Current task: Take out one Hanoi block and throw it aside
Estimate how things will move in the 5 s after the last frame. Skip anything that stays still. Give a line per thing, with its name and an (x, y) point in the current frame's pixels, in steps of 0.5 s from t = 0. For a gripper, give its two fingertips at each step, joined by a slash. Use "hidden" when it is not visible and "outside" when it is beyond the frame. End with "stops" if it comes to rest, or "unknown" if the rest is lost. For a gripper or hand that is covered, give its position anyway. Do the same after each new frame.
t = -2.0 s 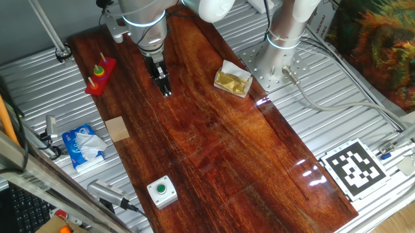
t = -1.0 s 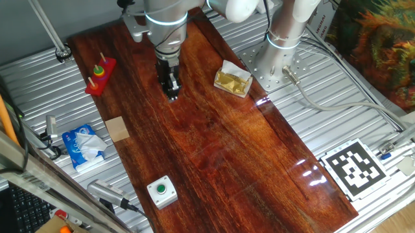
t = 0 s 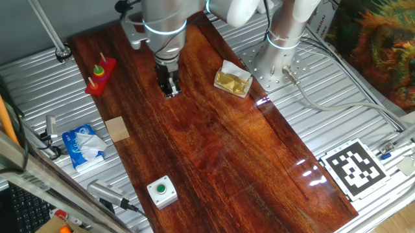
black robot gripper: (167, 98)/(179, 94) (163, 98)/(174, 95) (146, 95)/(155, 91) (135, 78)/(142, 74) (117, 67)/(124, 63) (117, 67)/(123, 63) (112, 68)/(118, 63) (110, 68)/(117, 63) (110, 68)/(116, 63) (109, 69)/(115, 65) (106, 66)/(112, 63)

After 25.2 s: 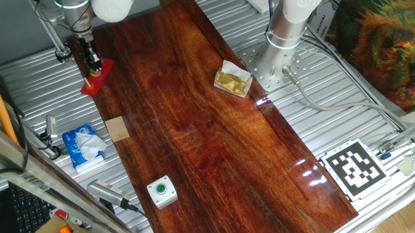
small green Hanoi ring: (95, 71) (95, 69) (95, 67) (97, 64) (98, 61) (103, 60) (107, 60) (108, 61) (108, 64) (109, 69) (109, 72)
black robot gripper: (95, 72)/(100, 69) (95, 70)/(100, 67) (95, 69)/(100, 65) (96, 67)/(102, 63) (98, 64)/(103, 60) (103, 62)/(108, 59) (106, 62)/(112, 59) (106, 63)/(112, 61) (106, 66)/(112, 63) (106, 71)/(112, 68) (107, 74)/(113, 71)

